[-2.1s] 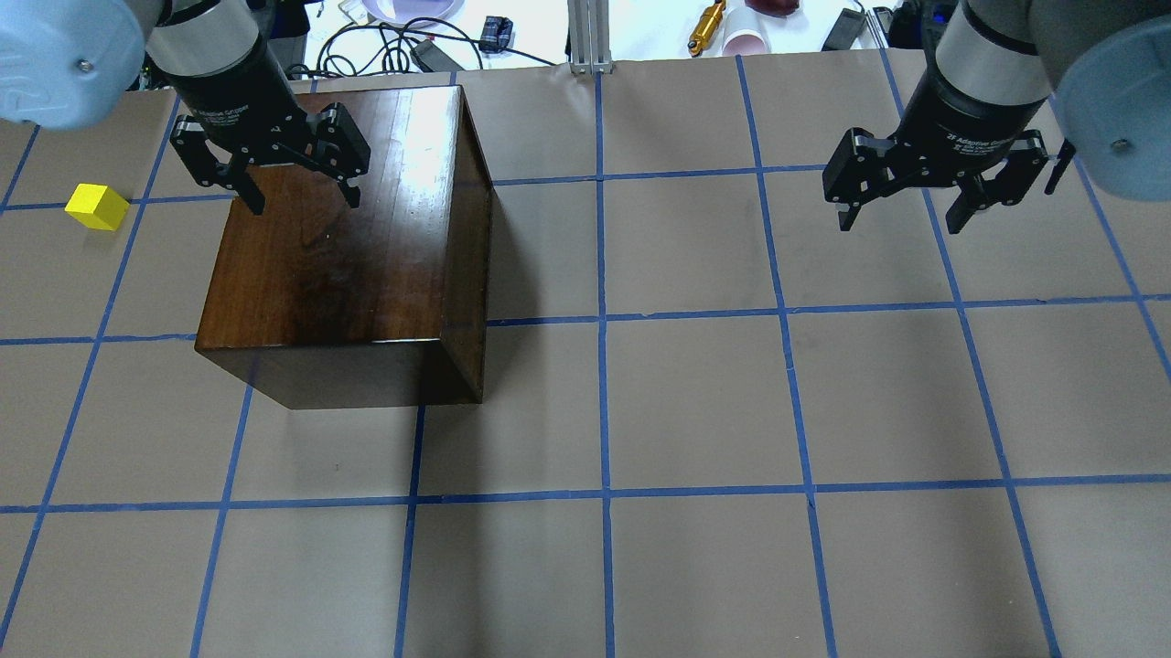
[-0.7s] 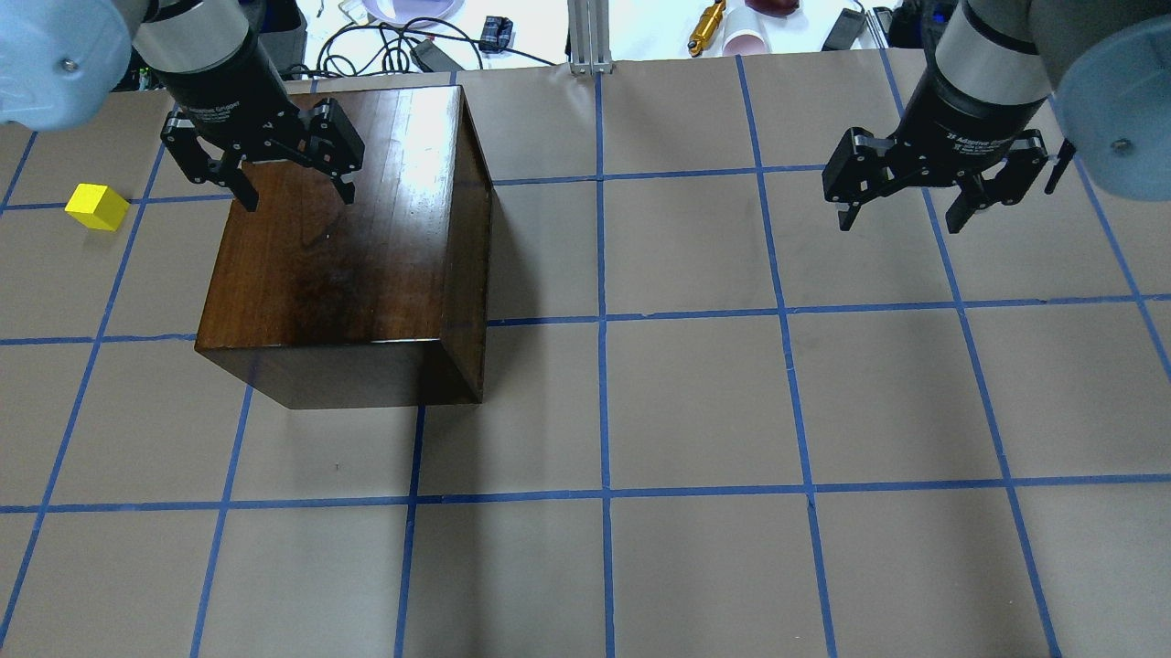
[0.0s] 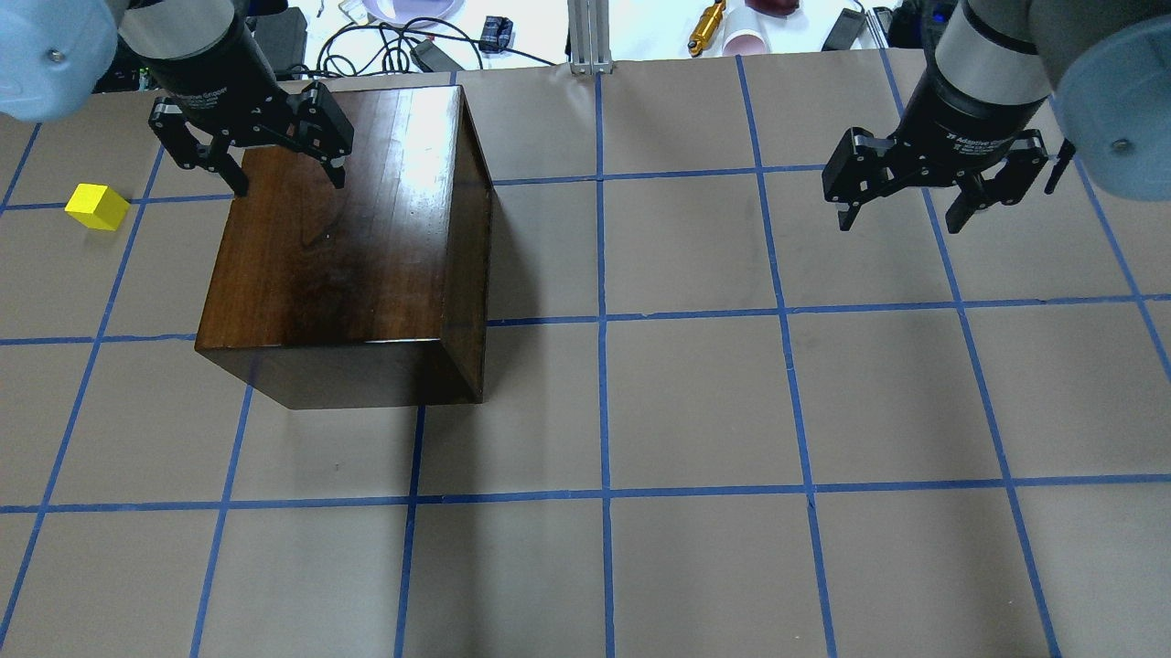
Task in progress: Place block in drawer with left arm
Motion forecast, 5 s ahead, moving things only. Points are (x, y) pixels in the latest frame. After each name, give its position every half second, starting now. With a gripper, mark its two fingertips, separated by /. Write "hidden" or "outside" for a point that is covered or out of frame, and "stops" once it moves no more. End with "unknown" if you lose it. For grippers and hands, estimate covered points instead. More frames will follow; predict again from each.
left gripper: (241, 192)/(340, 183) (153, 171)/(247, 155) (150, 186)/(231, 171) (157, 206)/(226, 192) (165, 227)/(221, 214) (175, 237)/(223, 220) (186, 245)/(227, 222) (191, 250)/(229, 225) (185, 245)/(224, 226) (172, 239)/(217, 227) (158, 233)/(211, 229)

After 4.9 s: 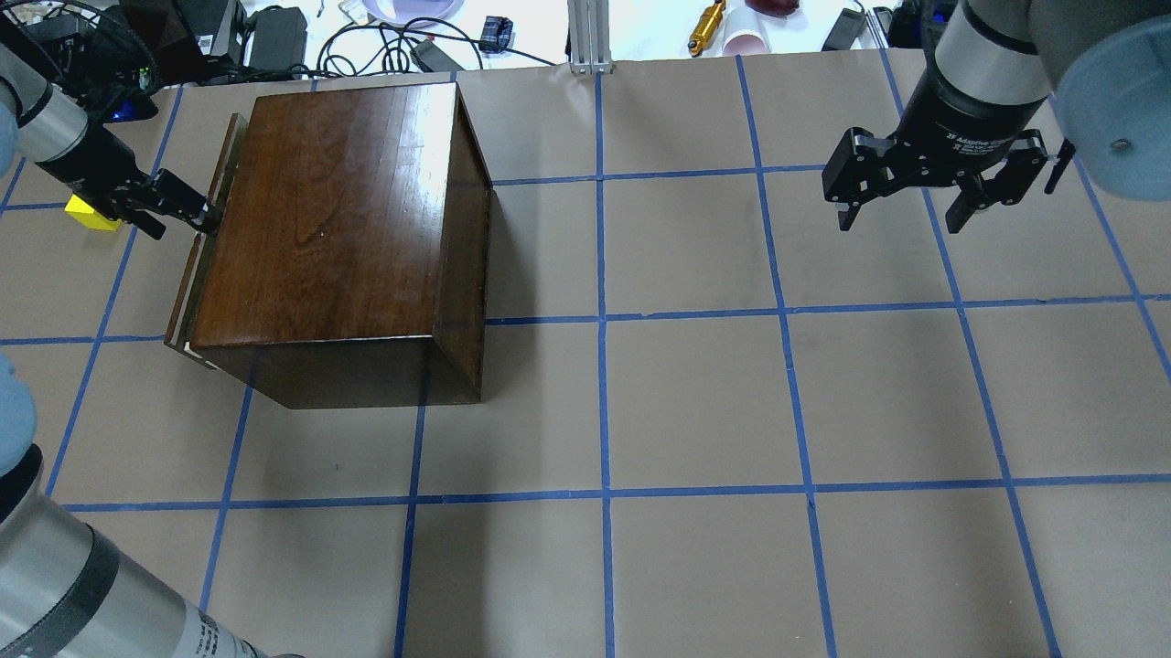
wooden drawer with metal handle: (311, 239) (298, 241) (285, 243) (270, 243) (260, 243) (252, 243) (245, 243) stops
left gripper: (161, 234)/(214, 228) (150, 231)/(201, 230) (138, 234)/(188, 232) (122, 231)/(171, 232) (112, 225)/(160, 230) (104, 220)/(151, 228) (86, 212)/(136, 221) (57, 198)/(111, 207) (28, 184)/(86, 193) (14, 178)/(75, 190) (13, 182)/(75, 194)

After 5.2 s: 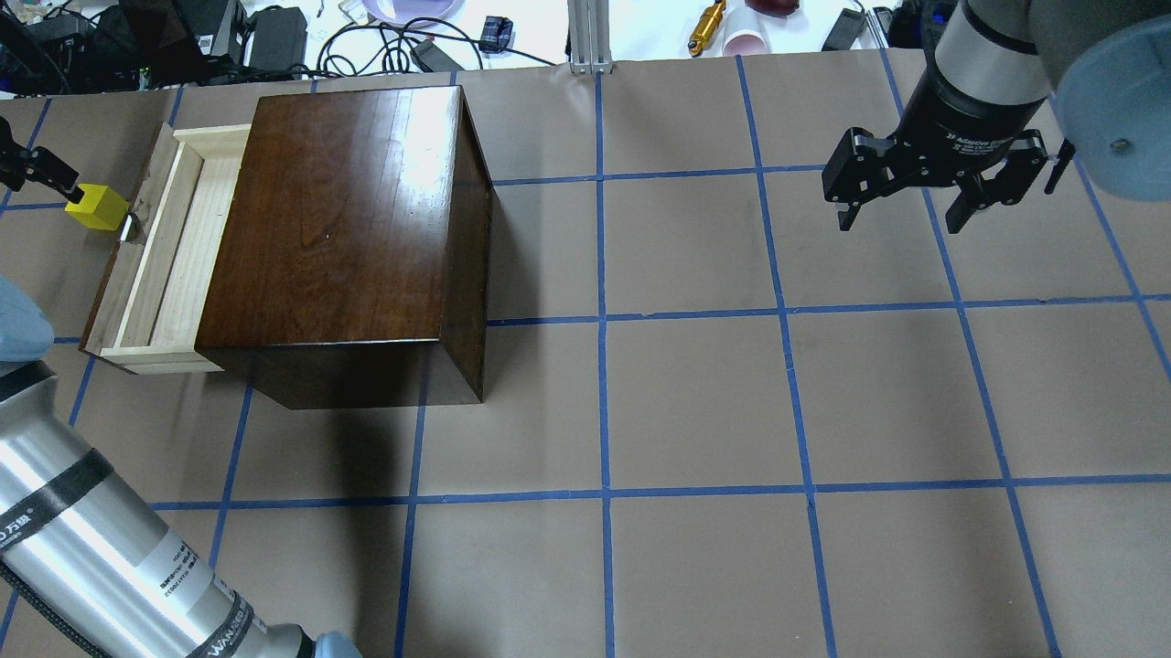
yellow block: (97, 207) (96, 207) (92, 205) (55, 171) (43, 137) (71, 105) (170, 168) (196, 205) (205, 214) stops
left gripper: (17, 186)/(79, 197) (52, 192)/(107, 202) (62, 190)/(108, 203) (26, 159)/(72, 170) (11, 126)/(61, 136) (31, 90)/(93, 99) (135, 154)/(191, 159) (166, 194)/(222, 195) (148, 186)/(218, 172) (125, 153)/(206, 143) (159, 149)/(251, 144)

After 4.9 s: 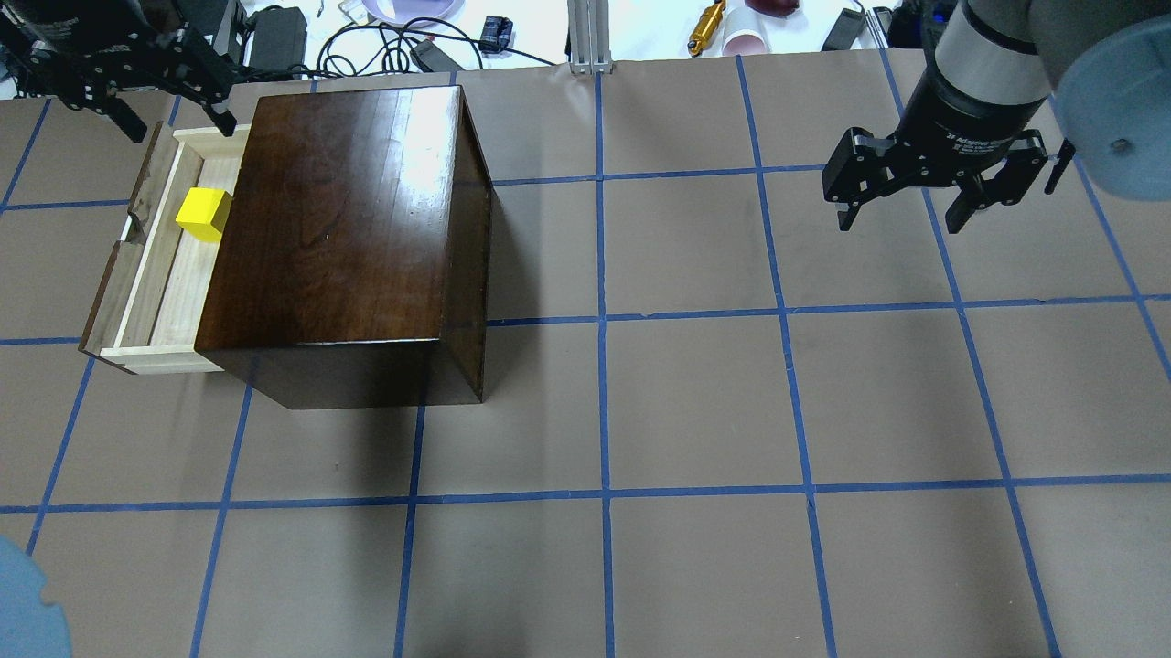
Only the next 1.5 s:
left gripper: (139, 137)/(231, 132) (219, 186)/(313, 183) (254, 217)/(349, 215) (256, 227)/(351, 225)

